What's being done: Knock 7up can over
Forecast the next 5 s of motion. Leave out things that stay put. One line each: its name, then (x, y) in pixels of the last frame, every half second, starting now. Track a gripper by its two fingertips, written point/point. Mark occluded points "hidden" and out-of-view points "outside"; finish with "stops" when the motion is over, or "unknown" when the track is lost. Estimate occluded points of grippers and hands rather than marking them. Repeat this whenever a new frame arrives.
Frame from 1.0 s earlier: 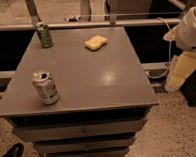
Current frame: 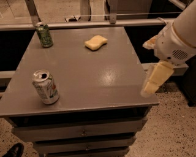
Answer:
silver 7up can: (46, 87) (46, 87) (46, 87) (46, 87) (46, 87) (44, 88) (43, 86) (43, 84) (47, 76) (51, 64) (54, 54)
robot gripper with yellow fingers: (145, 94)/(144, 46) (116, 100)/(120, 52) (97, 102)/(104, 54) (82, 110)/(87, 61) (54, 125)/(56, 75) (42, 121)/(46, 75) (36, 112)/(41, 75) (34, 100)/(40, 77) (37, 87)/(44, 70) (43, 75)/(48, 59) (49, 67)/(51, 50)

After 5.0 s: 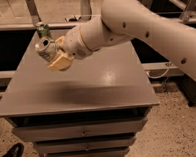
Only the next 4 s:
silver 7up can: (54, 54) (59, 63) (70, 71) (73, 72) (73, 72) (75, 75) (77, 78) stops
robot gripper with yellow fingers: (49, 67)/(51, 50) (59, 76)/(58, 60) (73, 83)/(70, 68) (77, 83)/(73, 69) (78, 83)/(73, 69) (83, 89)/(71, 63) (86, 91)/(70, 59) (88, 91)/(72, 59) (89, 90)/(75, 57)

